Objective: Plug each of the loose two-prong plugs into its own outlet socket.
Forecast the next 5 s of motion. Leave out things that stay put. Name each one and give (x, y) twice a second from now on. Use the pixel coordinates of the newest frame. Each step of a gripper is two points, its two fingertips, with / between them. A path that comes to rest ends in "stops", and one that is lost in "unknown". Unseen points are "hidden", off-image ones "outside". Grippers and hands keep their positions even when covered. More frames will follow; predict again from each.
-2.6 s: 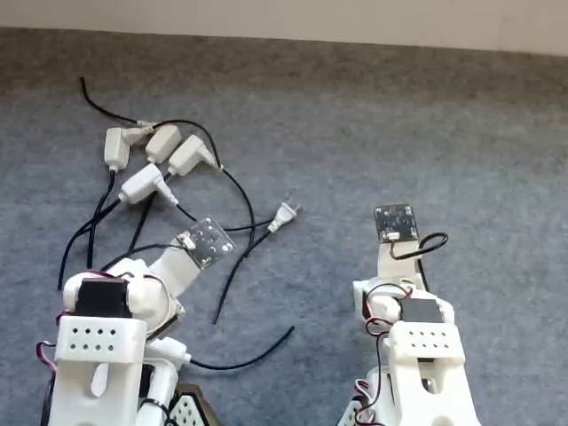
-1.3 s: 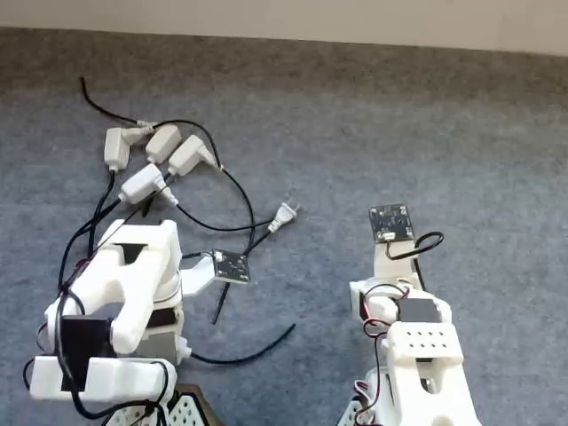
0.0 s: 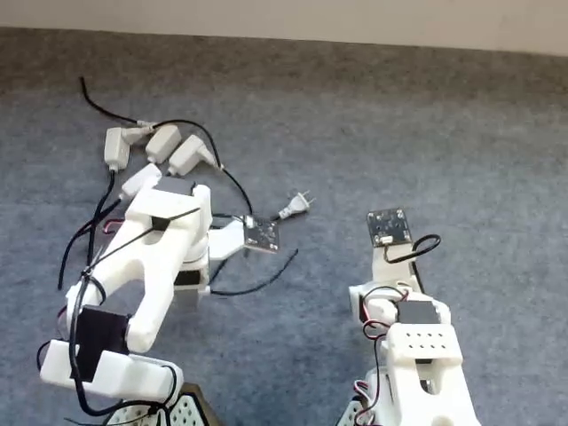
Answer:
white two-prong plug with black cord: (296, 206) (296, 206) (296, 206) (296, 206) (296, 206) hidden hidden hidden hidden hidden (250, 280)
left gripper: (186, 272)/(185, 302) (177, 257)/(180, 286) (162, 234)/(172, 261) (130, 193)/(156, 210) (117, 184)/(146, 194) (114, 186)/(144, 195) (114, 186)/(144, 195) (114, 187)/(144, 195) (115, 188)/(145, 197) (120, 191)/(150, 199) (133, 195)/(160, 201)
right gripper: (386, 305)/(373, 308) (386, 305)/(373, 308) (386, 305)/(373, 308) (376, 289)/(360, 290) (327, 222)/(302, 214) (292, 217)/(272, 201) (299, 214)/(286, 201) (301, 205)/(288, 211) (301, 217)/(290, 226) (291, 235)/(282, 247) (268, 263)/(258, 276)

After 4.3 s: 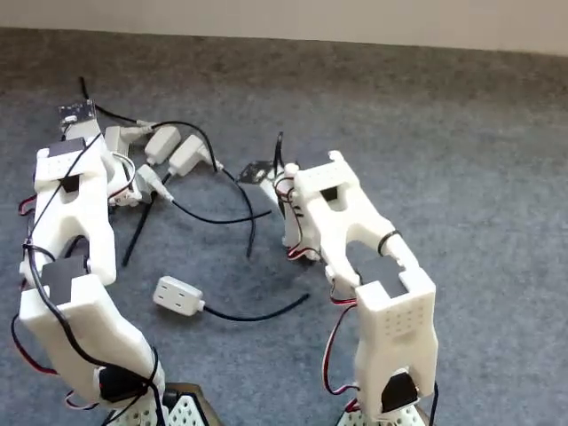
white two-prong plug with black cord: hidden hidden (248, 282) (239, 289) (243, 285) (244, 281) (242, 282) (240, 284) (240, 286) (242, 288) (243, 289)
left gripper: (115, 189)/(146, 198) (128, 193)/(156, 200) (144, 214)/(171, 221) (176, 283)/(204, 296) (205, 277)/(234, 290) (202, 269)/(230, 280) (200, 267)/(229, 277) (198, 265)/(228, 273) (158, 245)/(186, 250) (59, 198)/(82, 197) (0, 170)/(20, 165)
right gripper: (301, 224)/(291, 235) (277, 252)/(267, 264) (256, 277)/(246, 290) (246, 285)/(236, 300) (250, 279)/(240, 294) (250, 275)/(240, 290) (248, 276)/(239, 291) (247, 278)/(237, 293) (247, 280)/(237, 295) (248, 282)/(239, 297) (241, 282)/(231, 297)

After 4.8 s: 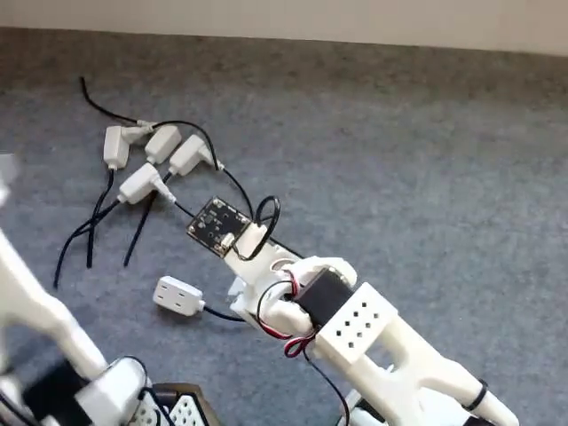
white two-prong plug with black cord: (243, 289) hidden hidden hidden hidden (180, 273) (177, 261) (177, 251) (181, 254) (183, 257) (189, 264)
left gripper: (0, 170)/(20, 165) outside outside outside outside (31, 211)/(63, 212) (56, 225)/(87, 225) (93, 241)/(124, 241) (122, 248)/(156, 248) (138, 259)/(171, 260) (100, 254)/(130, 250)
right gripper: (249, 283)/(240, 298) (227, 281)/(218, 296) (205, 279)/(196, 293) (187, 276)/(179, 290) (188, 273)/(179, 287) (189, 269)/(180, 284) (187, 257)/(177, 273) (186, 248)/(176, 264) (189, 250)/(180, 266) (191, 252)/(181, 267) (198, 259)/(188, 274)

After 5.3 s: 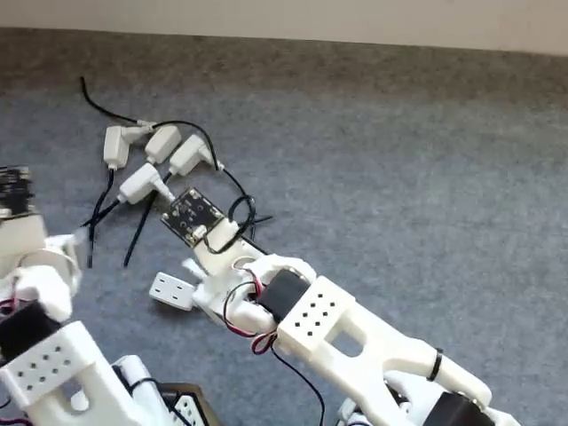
white outlet socket with black cord: (174, 292) (174, 292) (174, 292) (174, 292) (174, 292) (174, 292) (174, 292) (174, 292) (173, 293) (173, 294) (175, 320)
white two-prong plug with black cord: (195, 271) (186, 270) (200, 264) (220, 258) (232, 254) hidden hidden hidden hidden hidden (229, 224)
left gripper: (58, 244)/(86, 233) outside outside outside (25, 191)/(55, 192) (43, 183)/(74, 185) (62, 176)/(92, 178) (61, 178)/(91, 180) (59, 179)/(88, 181) (44, 181)/(72, 183) (28, 146)/(57, 146)
right gripper: (204, 266)/(194, 281) (196, 265)/(186, 279) (210, 259)/(200, 274) (230, 253)/(220, 268) (252, 257)/(242, 271) (278, 275)/(268, 289) (305, 294)/(295, 306) (312, 301)/(302, 313) (310, 297)/(300, 310) (318, 268)/(307, 280) (254, 229)/(244, 246)

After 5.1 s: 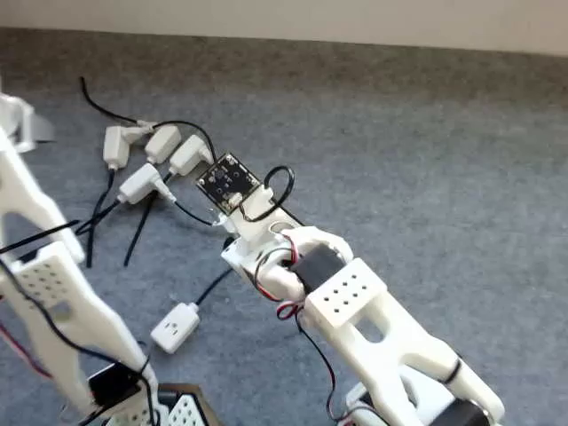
white outlet socket with black cord: (176, 327) (176, 327) (177, 326) (177, 326) (177, 326) (177, 326) (177, 326) (206, 316) hidden (270, 272) (257, 268)
white two-prong plug with black cord: (229, 224) (232, 215) (271, 252) (305, 283) (321, 289) (337, 294) (337, 294) (337, 294) (344, 295) (354, 294) (350, 289)
left gripper: (25, 138)/(54, 137) (105, 195)/(142, 191) (125, 241)/(162, 238) (144, 281)/(178, 282) (152, 299)/(181, 316) (160, 318)/(185, 350) (162, 318)/(186, 346) (197, 304)/(209, 331) (249, 267)/(253, 295) (261, 257)/(263, 289) (242, 249)/(248, 283)
right gripper: (238, 221)/(227, 239) (242, 212)/(232, 231) (280, 248)/(270, 265) (314, 278)/(304, 293) (329, 283)/(320, 298) (344, 288)/(335, 303) (344, 288)/(335, 303) (344, 288)/(335, 303) (350, 288)/(341, 304) (360, 288)/(350, 303) (356, 283)/(346, 297)

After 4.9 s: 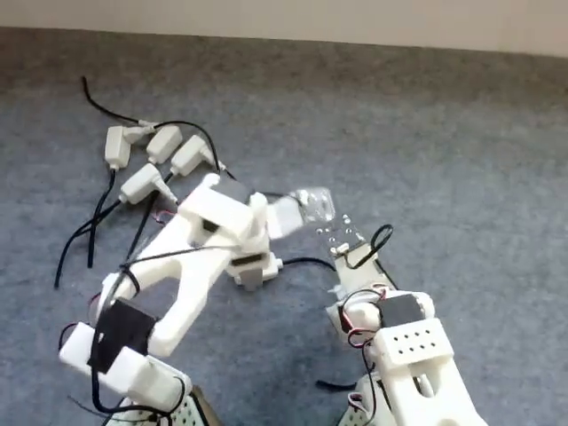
white outlet socket with black cord: (257, 268) (257, 268) (257, 268) (264, 274) (277, 284) (289, 294) (293, 295) (294, 295) (292, 295) (286, 297) (279, 299)
white two-prong plug with black cord: (344, 293) (370, 271) (396, 249) (410, 243) (415, 247) (420, 250) (439, 253) (460, 254) (472, 255) (470, 255) (467, 254)
left gripper: (248, 252)/(252, 288) (217, 235)/(230, 263) (186, 218)/(208, 238) (194, 223)/(217, 241) (227, 243)/(248, 263) (260, 262)/(279, 285) (266, 270)/(283, 292) (266, 274)/(282, 295) (259, 280)/(274, 301) (244, 289)/(259, 310) (229, 299)/(244, 319)
right gripper: (351, 287)/(341, 302) (378, 266)/(366, 280) (405, 245)/(392, 259) (419, 240)/(405, 252) (425, 245)/(409, 256) (430, 250)/(414, 259) (448, 254)/(431, 259) (469, 256)/(451, 259) (481, 258)/(462, 258) (479, 257)/(460, 257) (476, 257)/(458, 257)

